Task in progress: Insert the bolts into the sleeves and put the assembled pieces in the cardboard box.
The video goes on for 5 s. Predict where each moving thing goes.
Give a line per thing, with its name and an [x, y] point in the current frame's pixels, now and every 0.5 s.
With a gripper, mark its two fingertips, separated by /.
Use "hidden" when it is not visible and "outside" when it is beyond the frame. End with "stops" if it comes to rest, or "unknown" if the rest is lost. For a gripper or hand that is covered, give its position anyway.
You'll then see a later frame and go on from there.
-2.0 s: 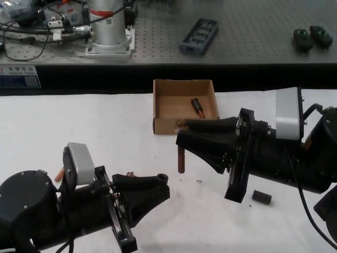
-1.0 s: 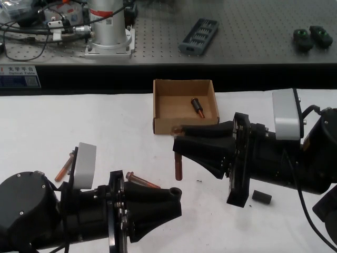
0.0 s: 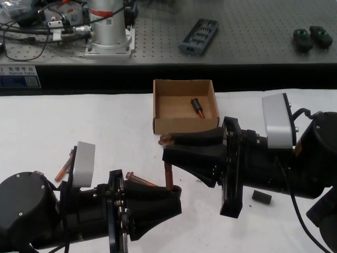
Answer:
copper-colored bolt: [168, 162] [168, 161] [167, 162] [163, 166] [160, 172] [155, 180] [152, 177] [148, 172] [138, 153] [131, 106] [155, 64]
black sleeve: [175, 193] [172, 191] [168, 189] [163, 185] [158, 177] [156, 175] [153, 171] [148, 165] [137, 145] [126, 109] hidden
left gripper: [181, 206]/[178, 192] [178, 203]/[175, 190] [175, 201]/[172, 188] [170, 196]/[166, 184] [165, 188]/[162, 176] [163, 186]/[160, 174] [160, 179]/[156, 169] [156, 171]/[151, 163] [148, 152]/[142, 145] [145, 110]/[138, 100] [163, 60]/[158, 53]
right gripper: [163, 154]/[168, 139] [163, 153]/[168, 139] [163, 154]/[168, 139] [159, 161]/[163, 146] [157, 168]/[161, 154] [158, 169]/[165, 151] [172, 151]/[181, 126] [190, 137]/[199, 111] [221, 138]/[229, 128] [241, 130]/[250, 123] [243, 128]/[252, 121]

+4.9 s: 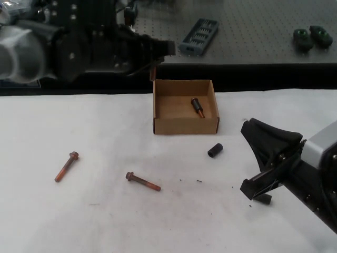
copper-colored bolt: [153, 62] [167, 82] [175, 101] [180, 111] [182, 111] stops
black sleeve: hidden [172, 84] [176, 98] [180, 110] [182, 111] stops
left gripper: [162, 57]/[156, 50] [174, 79]/[168, 73] [182, 92]/[170, 84] [171, 89]/[155, 79] [142, 75]/[125, 61] [112, 61]/[95, 42] [81, 118]/[69, 104] [53, 182]/[46, 175] [61, 195]/[55, 187] stops
right gripper: [243, 128]/[252, 122] [245, 124]/[255, 118] [246, 122]/[256, 116] [259, 120]/[270, 114] [287, 116]/[300, 109] [314, 111]/[329, 105] [292, 116]/[304, 109] [262, 123]/[269, 115] [247, 150]/[253, 139] [260, 178]/[265, 162] [261, 198]/[266, 182]

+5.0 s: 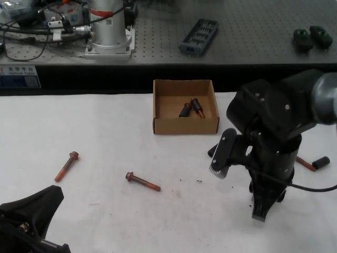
black sleeve: hidden hidden hidden hidden [235, 159] [240, 152] [243, 153] [248, 151] stops
left gripper: [62, 196]/[56, 188] [62, 196]/[56, 188] [62, 195]/[56, 187] [62, 193]/[56, 186] [71, 194]/[64, 186] [104, 173]/[93, 165] [128, 156]/[111, 139] [120, 179]/[118, 156] [123, 185]/[125, 166] [130, 185]/[133, 171] [135, 182]/[136, 173]
right gripper: [261, 198]/[266, 181] [260, 201]/[264, 191] [244, 190]/[248, 182] [224, 176]/[229, 169] [227, 163]/[235, 154] [231, 155]/[246, 147] [234, 156]/[250, 147] [240, 154]/[256, 145] stops

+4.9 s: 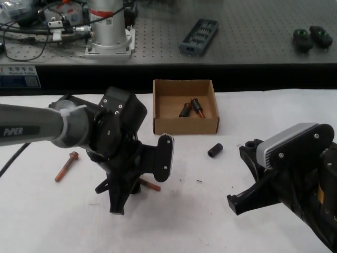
black sleeve: [250, 149] [250, 149] [250, 149] [251, 152] [251, 152] [251, 152] [251, 152] [256, 149] [270, 141] stops
copper-colored bolt: [143, 181] [133, 166] [116, 192] [115, 223] [116, 225] [116, 225] [116, 225] [116, 225] [116, 225] hidden hidden
left gripper: [136, 185]/[139, 176] [130, 171]/[126, 164] [118, 200]/[109, 197] [117, 232]/[106, 229] [126, 227]/[99, 211] [87, 207]/[100, 175] [88, 229]/[124, 200] [97, 228]/[129, 212] [108, 226]/[122, 221] [109, 229]/[117, 222] [108, 232]/[110, 227]
right gripper: [241, 152]/[257, 143] [241, 152]/[257, 143] [241, 152]/[257, 143] [242, 155]/[258, 147] [242, 155]/[258, 147] [242, 155]/[258, 147] [243, 155]/[258, 146] [247, 152]/[263, 143] [261, 143]/[277, 135] [264, 141]/[281, 133] [264, 143]/[280, 135]

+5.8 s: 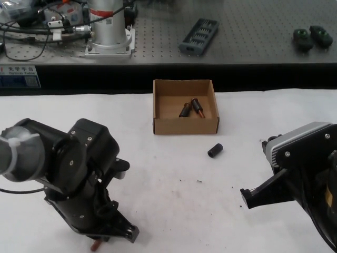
black sleeve: [272, 143] [272, 143] [272, 143] [272, 143] [272, 143] [272, 143] [273, 142] [257, 143] [224, 158] [212, 168] [193, 174]
copper-colored bolt: [104, 233] [103, 233] [103, 233] [103, 233] [110, 212] [118, 190] [122, 170] [102, 182] [90, 198] [88, 181] [98, 149]
left gripper: [107, 238]/[98, 233] [107, 242]/[91, 236] [104, 240]/[90, 235] [117, 233]/[101, 229] [123, 209]/[111, 204] [129, 186]/[121, 179] [130, 163]/[125, 154] [112, 177]/[106, 168] [98, 196]/[90, 186] [96, 179]/[86, 168] [107, 149]/[96, 137]
right gripper: [264, 145]/[280, 138] [264, 145]/[280, 138] [264, 145]/[280, 138] [264, 145]/[280, 138] [264, 145]/[280, 138] [264, 145]/[280, 138] [265, 144]/[282, 137] [247, 146]/[263, 136] [213, 163]/[227, 149] [201, 174]/[213, 159] [184, 180]/[192, 166]

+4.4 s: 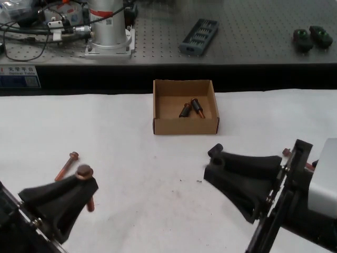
black sleeve: [216, 166] [193, 176] [192, 167] [187, 180] [186, 190] [185, 195] [185, 198] [186, 200] stops
copper-colored bolt: [87, 187] [89, 154] [133, 129] [153, 149] [170, 162] [178, 170] [179, 172] [179, 173] [179, 170] [179, 168] [182, 173]
left gripper: [96, 185]/[86, 175] [98, 154]/[87, 142] [140, 127]/[132, 118] [159, 148]/[152, 136] [177, 162]/[171, 150] [185, 170]/[180, 157] [186, 172]/[181, 159] [186, 173]/[181, 161] [186, 169]/[180, 157] [186, 166]/[181, 155] [189, 171]/[184, 159]
right gripper: [206, 172]/[217, 157] [184, 182]/[193, 167] [185, 173]/[190, 160] [181, 186]/[185, 172] [180, 197]/[183, 183] [180, 203]/[182, 188] [180, 206]/[182, 190] [180, 208]/[182, 192] [179, 209]/[182, 193] stops

